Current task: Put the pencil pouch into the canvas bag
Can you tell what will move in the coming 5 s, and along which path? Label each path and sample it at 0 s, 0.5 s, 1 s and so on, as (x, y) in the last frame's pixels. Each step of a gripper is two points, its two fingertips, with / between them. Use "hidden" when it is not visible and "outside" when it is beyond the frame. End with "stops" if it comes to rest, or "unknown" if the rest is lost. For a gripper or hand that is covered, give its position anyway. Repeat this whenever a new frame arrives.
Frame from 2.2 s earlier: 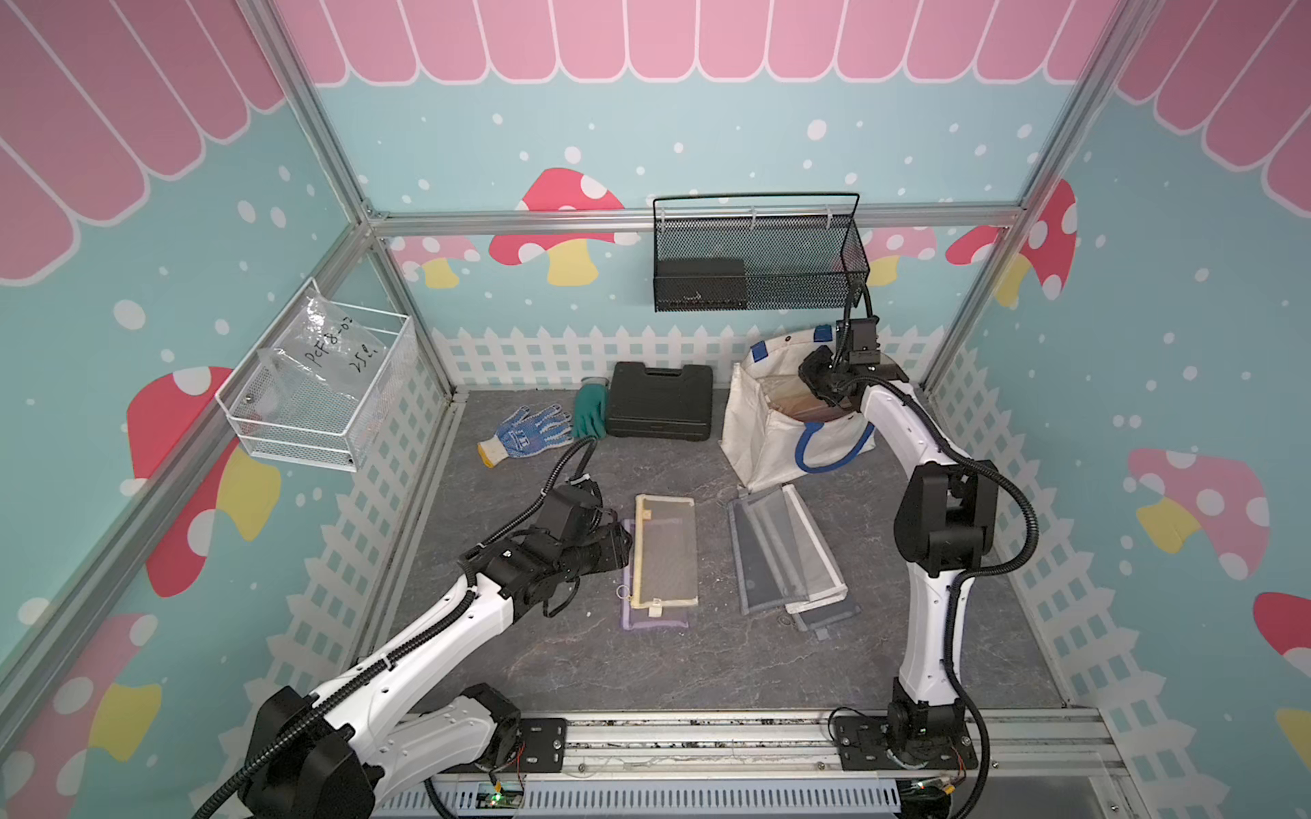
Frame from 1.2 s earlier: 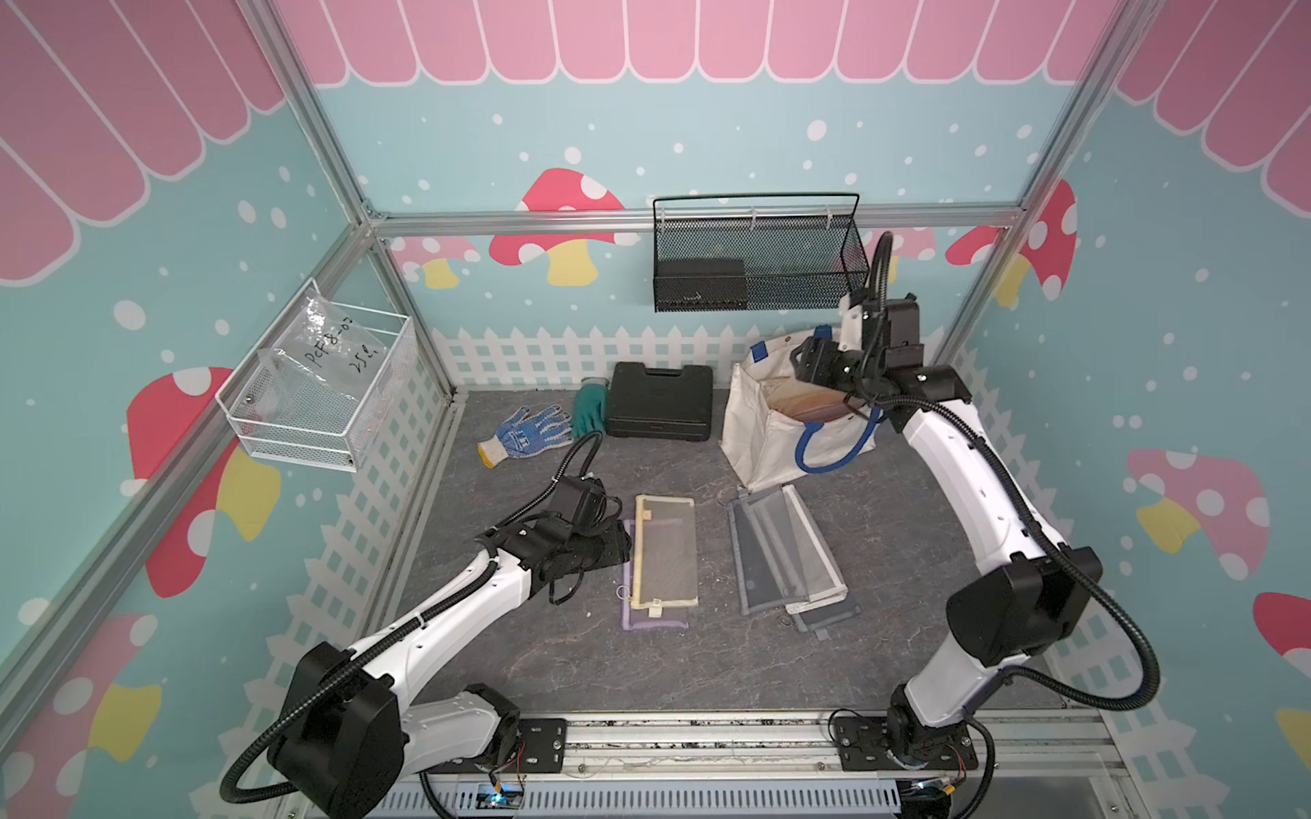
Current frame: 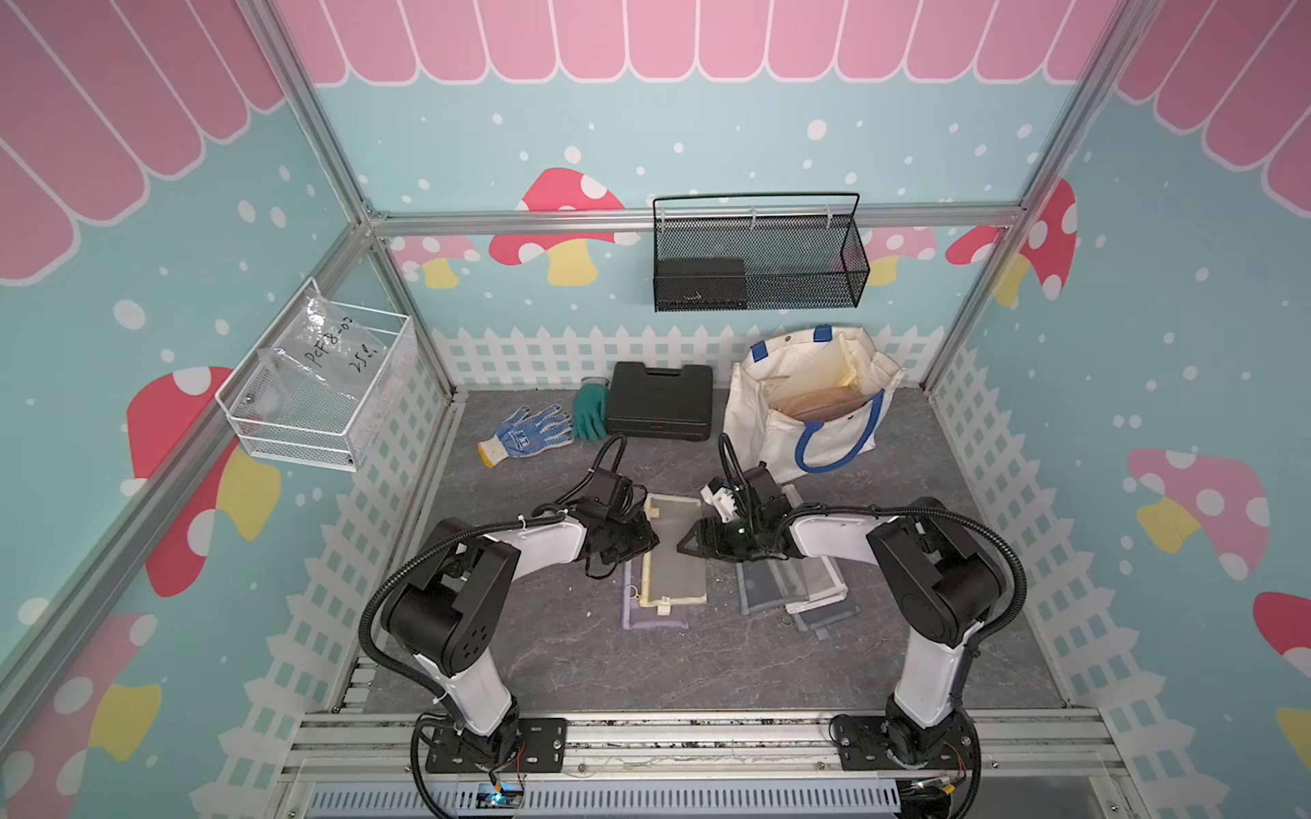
yellow mesh pouch: (674, 551) (682, 546) (698, 499) (727, 426) (841, 374) (861, 367) (833, 376) (814, 380) stops
robot's left gripper: (646, 547)/(658, 542) (653, 551)/(656, 550) (631, 546)/(651, 537) (618, 539)/(642, 532) (621, 538)/(646, 533) (616, 539)/(642, 534) (612, 539)/(638, 535) stops
robot's right gripper: (678, 549)/(699, 553) (685, 550)/(690, 551) (691, 499)/(691, 499) (724, 430)/(725, 430) (841, 368)/(841, 369) (862, 366)/(862, 367) (838, 366)/(838, 367) (815, 367)/(818, 372) (819, 379)/(823, 387) (818, 362)/(830, 379) (791, 333)/(821, 340)

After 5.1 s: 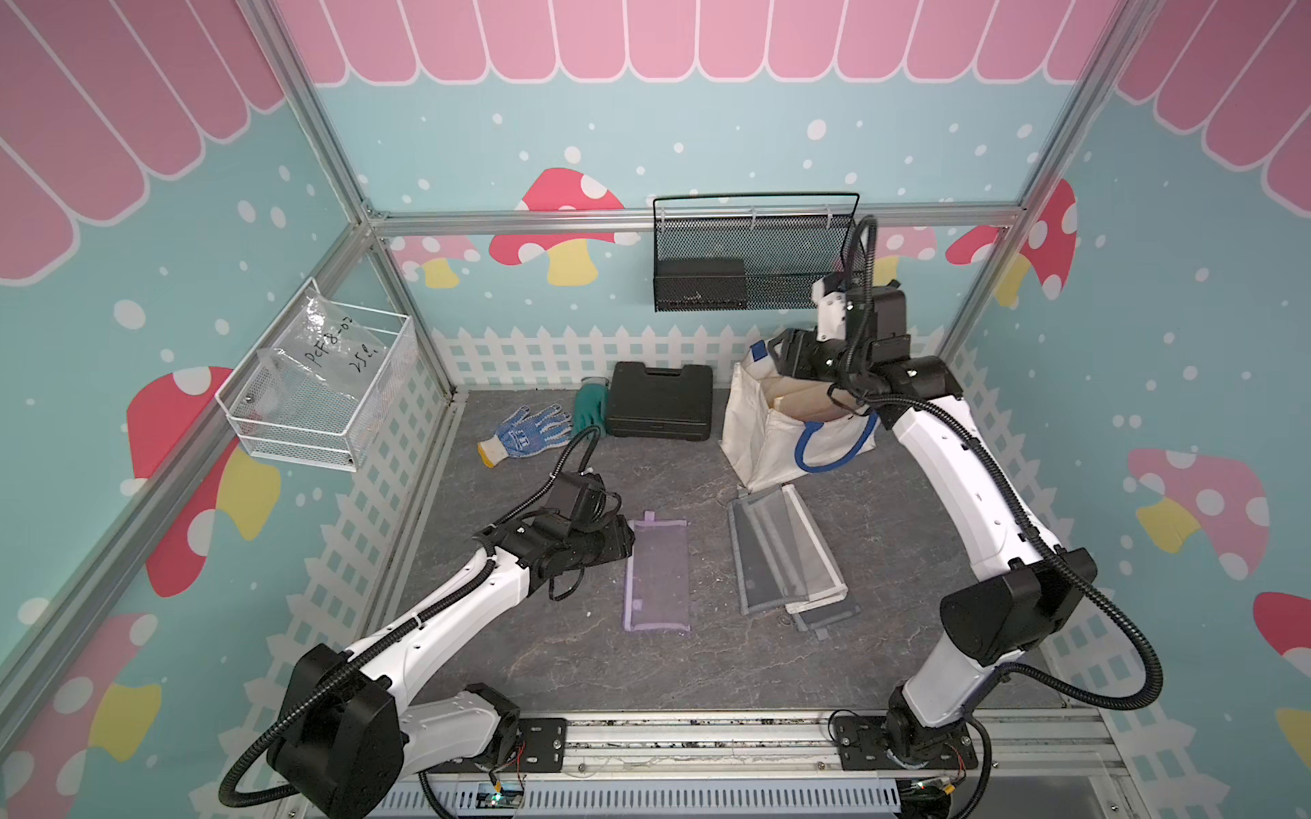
purple mesh pouch: (658, 573) (658, 573) (660, 572) (664, 568) (669, 561) (664, 544) (661, 529) (663, 523) (669, 517) (682, 510) (748, 438)
robot's left gripper: (601, 545)/(632, 537) (603, 571)/(632, 559) (613, 584)/(639, 573) (642, 577)/(657, 571) (646, 580)/(646, 580) (637, 548)/(637, 548) (636, 528)/(636, 528) (640, 529)/(640, 529) (642, 525)/(642, 525) (650, 519)/(650, 519) (628, 520)/(646, 514)
robot's right gripper: (767, 349)/(799, 352) (687, 536)/(713, 529) (674, 571)/(697, 570) (665, 571)/(684, 572) (670, 573)/(689, 574) (678, 538)/(696, 541) (681, 506)/(697, 510) (679, 505)/(693, 507) (684, 505)/(699, 507) (681, 494)/(684, 494) (750, 420)/(750, 420)

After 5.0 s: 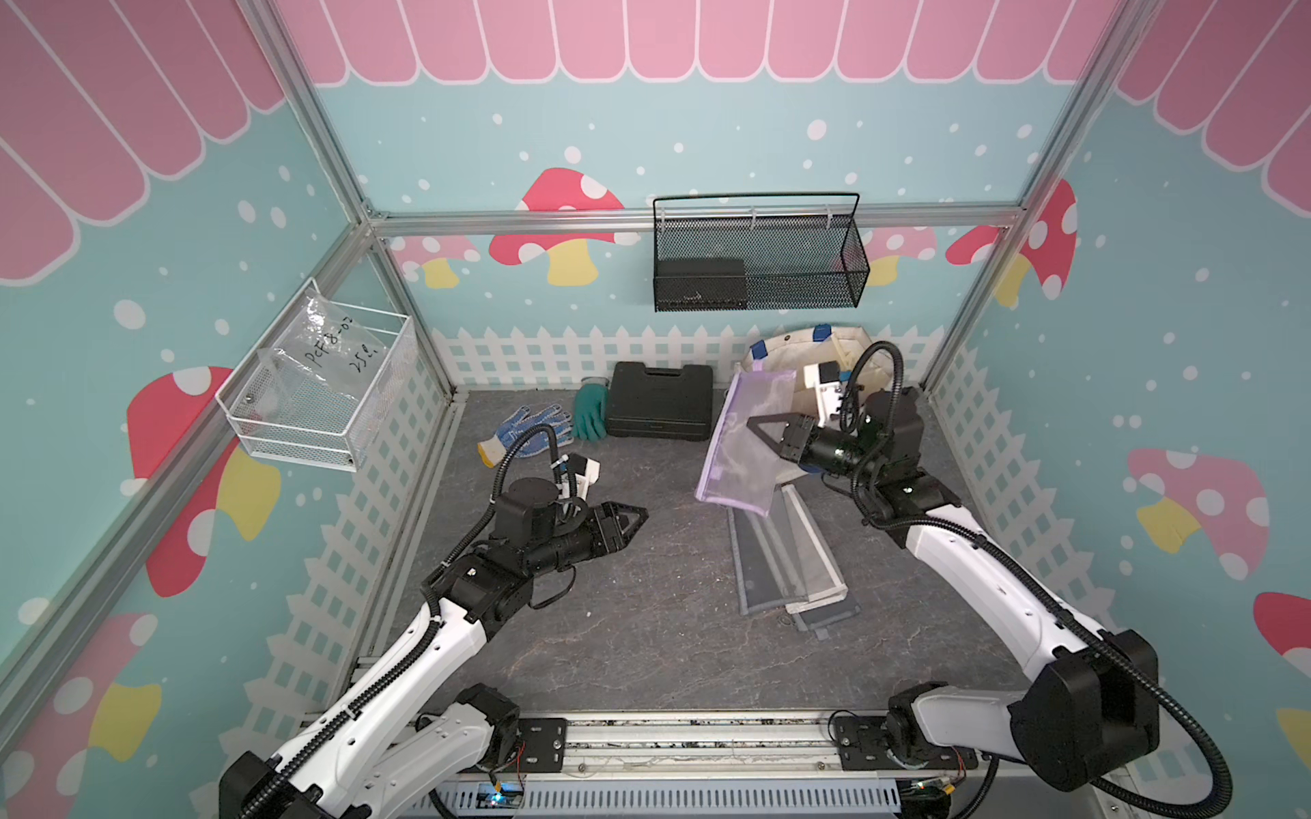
purple mesh pouch: (748, 438) (844, 371) (838, 376) (823, 389) stops
white mesh pouch: (795, 549) (795, 549) (795, 549) (795, 549) (795, 549) (795, 549) (787, 550) (755, 551) (751, 527) (748, 477) (788, 414)
gray mesh pouch: (770, 553) (770, 553) (770, 553) (770, 553) (770, 553) (770, 553) (760, 553) (712, 552) (693, 548) stops
gray mesh pouch: (801, 571) (801, 571) (801, 571) (801, 571) (801, 571) (801, 571) (794, 573) (765, 580) stops
robot's left gripper: (628, 520)/(646, 514) (620, 524)/(639, 518) (618, 522)/(637, 517) (615, 520)/(635, 514) (615, 518)/(635, 512) (642, 530)/(664, 524) (689, 540)/(710, 534) (680, 552)/(701, 545) (658, 545)/(678, 537) (639, 537)/(657, 529) (636, 536)/(655, 528)
robot's right gripper: (750, 420)/(750, 420) (852, 351)/(852, 351) (849, 355)/(849, 355) (824, 368)/(828, 375) (826, 347)/(845, 373) (836, 416)/(865, 432) (809, 530)/(836, 548) (760, 566)/(775, 571) (767, 535)/(768, 535) (763, 488)/(764, 488) (796, 393)/(796, 394)

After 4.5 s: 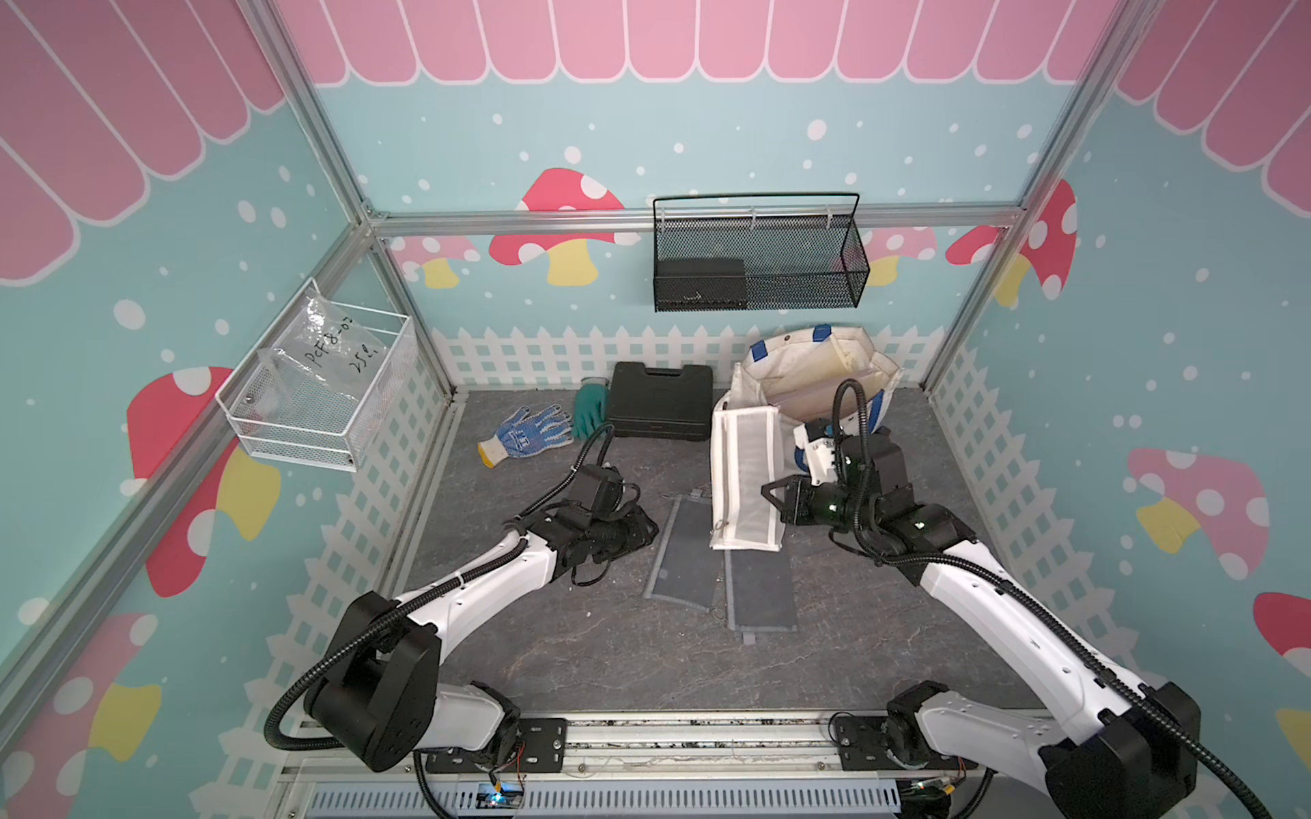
white mesh pouch: (748, 477) (788, 414) (828, 350) (821, 367) (817, 383) stops
robot's left gripper: (639, 537)/(657, 529) (636, 536)/(655, 528) (636, 527)/(656, 520) (634, 524)/(654, 517) (633, 524)/(653, 518) (633, 524)/(653, 518) (630, 529)/(650, 523) (631, 529)/(652, 522) (634, 546)/(659, 539) (642, 557)/(667, 551) (675, 562)/(690, 559)
robot's right gripper: (763, 488)/(764, 488) (796, 393)/(796, 394) (831, 365)/(832, 366) (821, 382)/(822, 383) (820, 366)/(827, 385) (817, 327)/(836, 343) (781, 367)/(801, 375) (791, 351)/(819, 357) (743, 516)/(768, 513) (716, 561)/(735, 562) (705, 564)/(721, 567)

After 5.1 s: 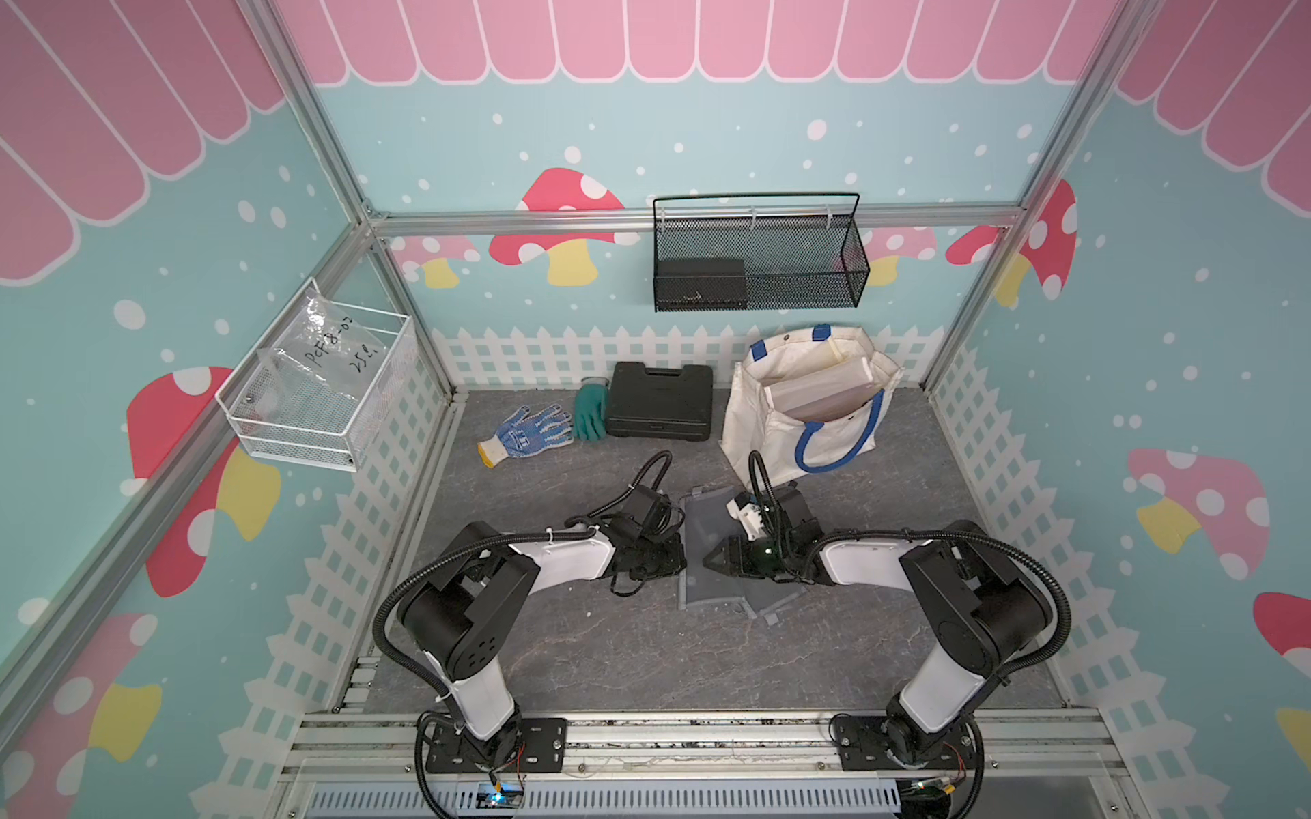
gray mesh pouch: (713, 545) (711, 538) (736, 464) (792, 400) (838, 374) (817, 380) stops
robot's left gripper: (680, 565)/(686, 564) (682, 559)/(682, 559) (648, 547)/(674, 542) (639, 550)/(665, 545) (636, 542)/(663, 537) (630, 541)/(657, 536) (631, 544)/(657, 539) (636, 547)/(663, 542) (662, 559)/(689, 553) (682, 570)/(708, 561) (684, 577)/(709, 566)
robot's right gripper: (704, 563)/(719, 565) (712, 552)/(712, 552) (721, 476)/(722, 476) (804, 391)/(805, 392) (845, 355)/(845, 355) (818, 363)/(820, 366) (807, 352)/(821, 370) (821, 378)/(848, 389) (766, 546)/(793, 552) (753, 559)/(780, 567) (739, 581)/(763, 587)

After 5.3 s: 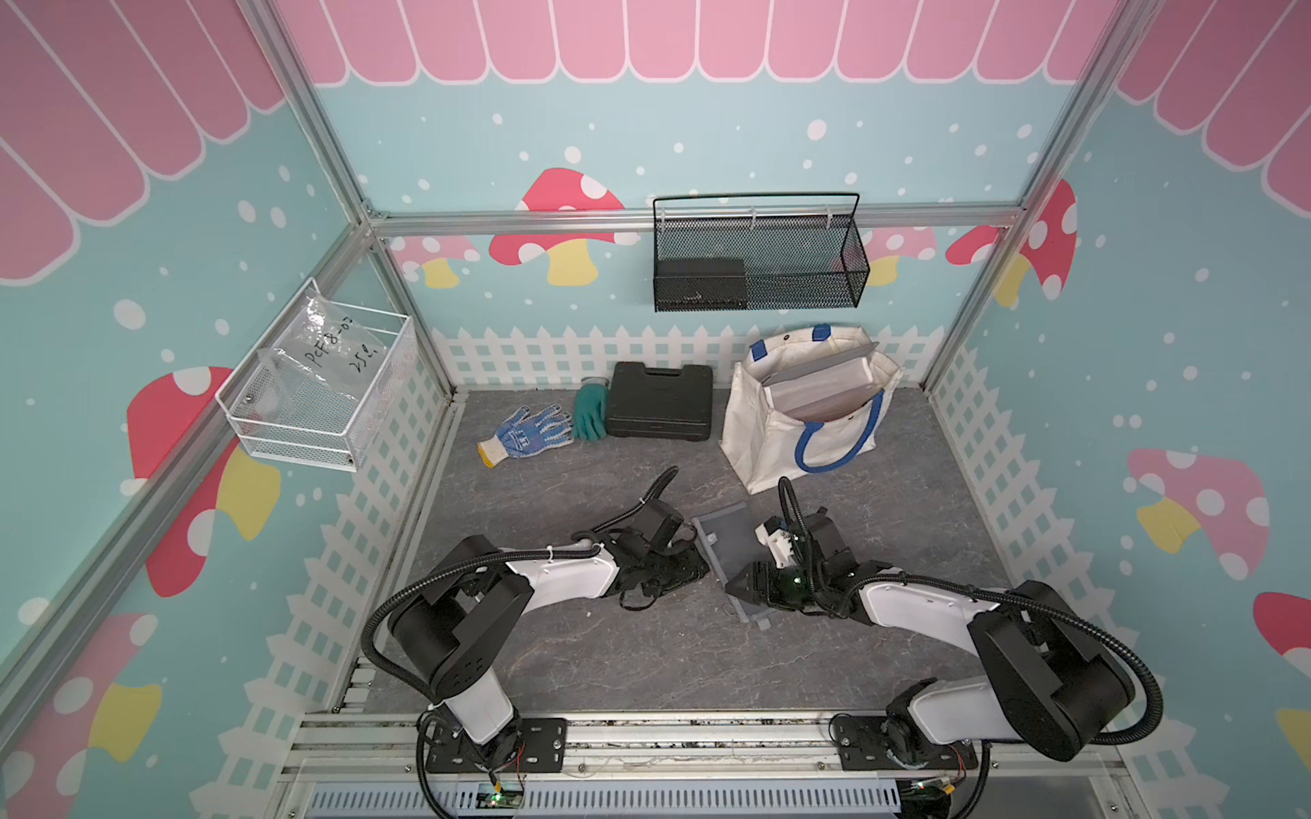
gray mesh pouch: (742, 561) (746, 563) (746, 563) (746, 566) (741, 568) (733, 560) (730, 554) (724, 497) (749, 397) (803, 340) (823, 365)
robot's left gripper: (684, 580)/(708, 569) (678, 584)/(702, 573) (682, 581)/(706, 570) (708, 569)/(730, 558) (719, 570)/(720, 569) (707, 556)/(707, 556) (699, 552)/(699, 552) (658, 552)/(680, 544) (632, 554)/(665, 544) (627, 545)/(661, 536) (625, 545)/(659, 537)
robot's right gripper: (726, 589)/(747, 594) (735, 581)/(755, 587) (760, 537)/(785, 543) (740, 554)/(759, 559) (733, 576)/(743, 580) (733, 557)/(742, 560) (737, 565)/(737, 565) (735, 511)/(735, 511) (733, 397)/(733, 397) (827, 341)/(827, 341) (826, 381)/(826, 382)

